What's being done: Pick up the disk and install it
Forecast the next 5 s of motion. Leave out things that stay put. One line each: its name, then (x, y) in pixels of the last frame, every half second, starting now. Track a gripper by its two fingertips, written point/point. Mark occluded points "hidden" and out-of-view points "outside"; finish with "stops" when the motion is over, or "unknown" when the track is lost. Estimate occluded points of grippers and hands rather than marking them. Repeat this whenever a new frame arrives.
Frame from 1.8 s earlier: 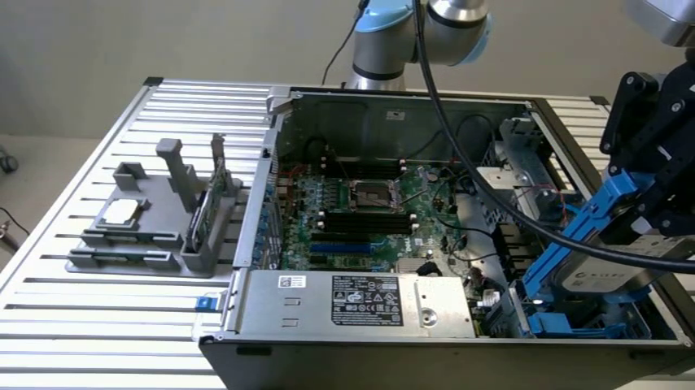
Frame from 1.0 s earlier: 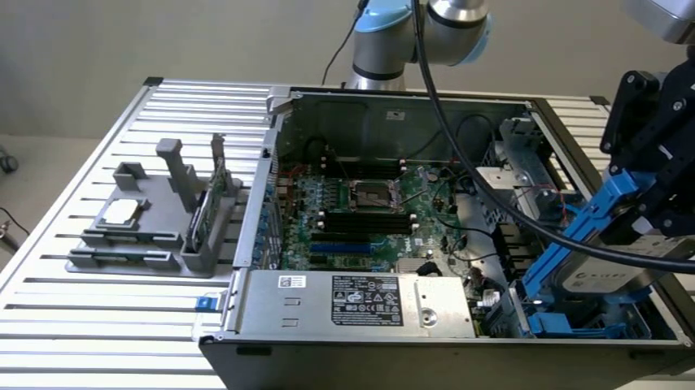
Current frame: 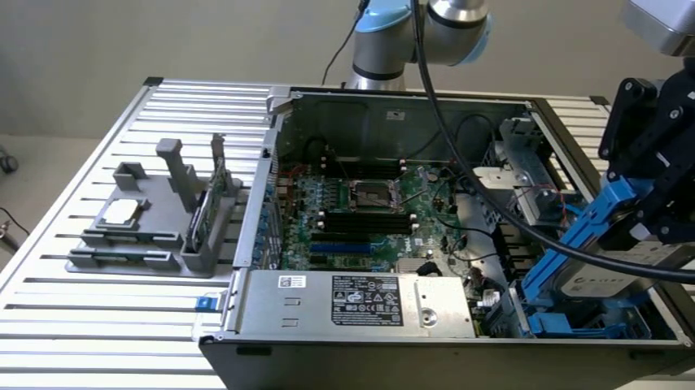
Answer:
gripper: (597, 225)/(611, 249) (595, 226)/(609, 250) (593, 228)/(607, 252) (591, 230)/(605, 253) (590, 231)/(604, 254) (589, 230)/(603, 254) (588, 230)/(602, 253) (588, 230)/(601, 253) (587, 231)/(600, 254) (585, 233)/(598, 256) (583, 235)/(596, 258)

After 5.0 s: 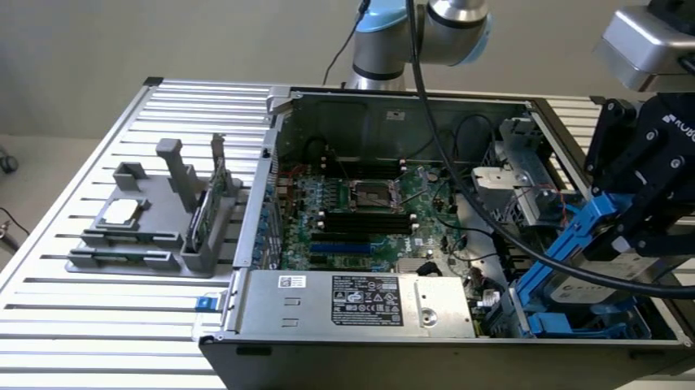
hard disk in blue caddy: (601, 257) (599, 259) (597, 261) (595, 263) (586, 274) (575, 288) (564, 302) (553, 316) (548, 322) stops
gripper: (583, 235)/(596, 258) (581, 238)/(593, 261) (578, 239)/(591, 262) (577, 241)/(589, 263) (574, 238)/(590, 269) (572, 239)/(588, 269) (570, 235)/(586, 265) (573, 238)/(581, 254) (579, 241)/(584, 250) stops

